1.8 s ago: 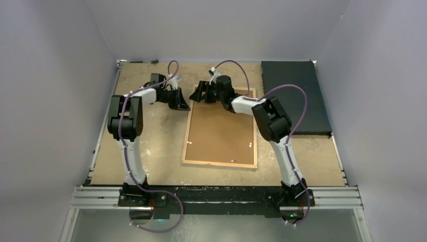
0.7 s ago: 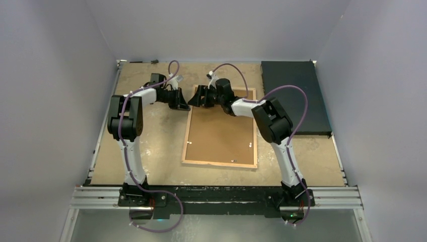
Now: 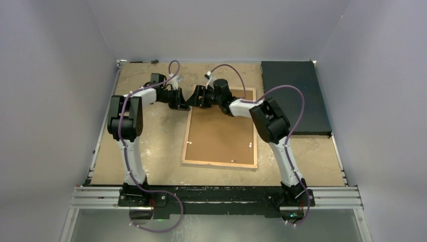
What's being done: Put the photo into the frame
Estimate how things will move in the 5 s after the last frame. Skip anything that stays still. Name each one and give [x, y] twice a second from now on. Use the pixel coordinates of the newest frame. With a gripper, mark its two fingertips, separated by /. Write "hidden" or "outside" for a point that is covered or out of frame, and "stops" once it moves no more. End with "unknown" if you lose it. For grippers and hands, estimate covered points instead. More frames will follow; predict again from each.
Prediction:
wooden picture frame: [222, 125] [222, 125] [222, 125] [222, 125] [222, 125] [222, 125] [222, 125] [222, 125] [221, 125] [212, 127] [208, 130]
robot's left gripper: [189, 109]/[190, 109] [189, 110]/[189, 110] [189, 110]/[189, 110] [189, 110]/[189, 110] [189, 110]/[189, 110] [189, 110]/[189, 110] [189, 110]/[189, 110] [189, 110]/[189, 110] [188, 110]/[188, 110] [154, 111]/[154, 111] [141, 104]/[141, 104]
robot's right gripper: [186, 103]/[195, 104] [189, 103]/[197, 103] [193, 101]/[201, 102] [190, 102]/[198, 103] [188, 102]/[196, 103] [188, 101]/[196, 102] [187, 101]/[195, 102] [186, 100]/[194, 102] [184, 100]/[192, 102] [168, 110]/[178, 110] [176, 131]/[189, 127]

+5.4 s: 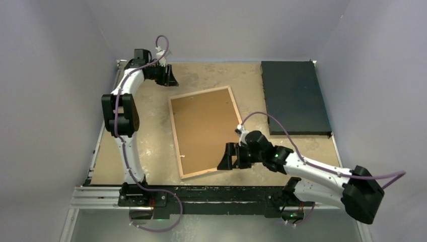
wooden picture frame: [208, 130] [208, 130] [206, 123] [206, 119] [201, 118] [191, 120] [184, 122] [188, 124] [205, 138] [205, 141] [206, 142]
robot's left gripper: [174, 83]/[178, 84] [180, 93]/[182, 93] [169, 99]/[169, 100] [160, 118]/[160, 118] [163, 134]/[165, 135] [158, 128]/[160, 128] [126, 115]/[134, 115] [145, 117]/[147, 117] [166, 123]/[168, 123] [153, 124]/[156, 124] [156, 133]/[157, 133]
robot's right gripper: [217, 167]/[231, 166] [222, 172]/[236, 174] [224, 148]/[239, 151] [231, 119]/[247, 122] [233, 105]/[250, 107] [220, 115]/[237, 116] [213, 114]/[230, 115] [211, 128]/[226, 128] [186, 138]/[199, 136] [163, 143]/[174, 138] [156, 148]/[167, 144]

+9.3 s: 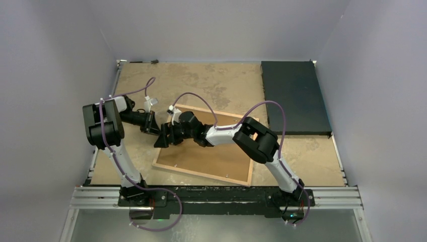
wooden picture frame: [208, 143] [208, 143] [208, 143] [208, 143] [206, 139] [198, 126] [193, 118] [193, 118] [194, 120] [201, 125] [208, 128]
robot's left gripper: [163, 134]/[163, 134] [163, 134]/[163, 134] [161, 133]/[161, 133] [156, 138]/[156, 138] [157, 141]/[157, 141] [156, 144]/[156, 145] [154, 135]/[156, 138] [149, 100]/[154, 102] [152, 106]/[154, 106] [159, 133]/[160, 134] [166, 141]/[168, 143]
robot's right gripper: [155, 146]/[165, 143] [154, 147]/[164, 143] [164, 144]/[176, 140] [235, 133]/[251, 137] [238, 135]/[253, 140] [221, 101]/[236, 105] [217, 84]/[233, 86] [213, 132]/[228, 135] [207, 139]/[220, 143] [223, 126]/[237, 131] [224, 107]/[240, 110]

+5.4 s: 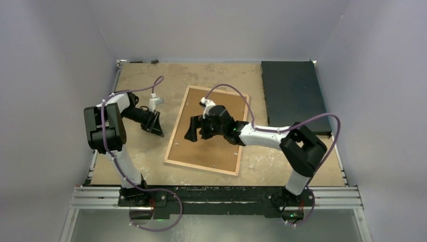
robot's left gripper: [162, 134]/[164, 135] [169, 141]/[170, 141] stops
robot's right gripper: [186, 135]/[199, 131] [174, 144]/[185, 138] [168, 146]/[180, 141] [166, 152]/[177, 146] [163, 153]/[174, 146] [166, 150]/[176, 143] [169, 151]/[179, 144] [167, 150]/[177, 144] [166, 152]/[176, 145] [165, 149]/[175, 144] [163, 148]/[174, 144]

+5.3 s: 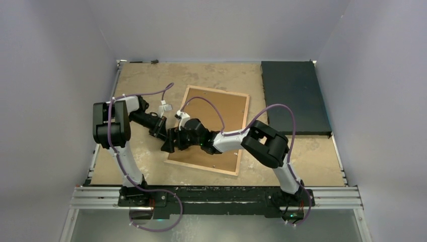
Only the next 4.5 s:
wooden picture frame: [209, 128] [209, 128] [209, 128] [209, 128] [206, 123] [202, 123] [202, 123] [202, 124] [202, 124] [205, 127]
robot's left gripper: [170, 141]/[170, 141] [170, 141]/[170, 141] [165, 140]/[165, 140] [168, 146]/[168, 147] [169, 147]/[169, 147] [180, 158]/[180, 159] [181, 158]/[181, 159] [150, 103]/[151, 104] [157, 96]/[160, 97] [164, 103]/[165, 103]
robot's right gripper: [162, 148]/[174, 143] [162, 146]/[173, 142] [178, 136]/[191, 132] [233, 118]/[249, 123] [225, 108]/[241, 112] [208, 94]/[223, 96] [208, 96]/[224, 97] [211, 106]/[227, 105] [197, 120]/[213, 117] [180, 145]/[193, 139]

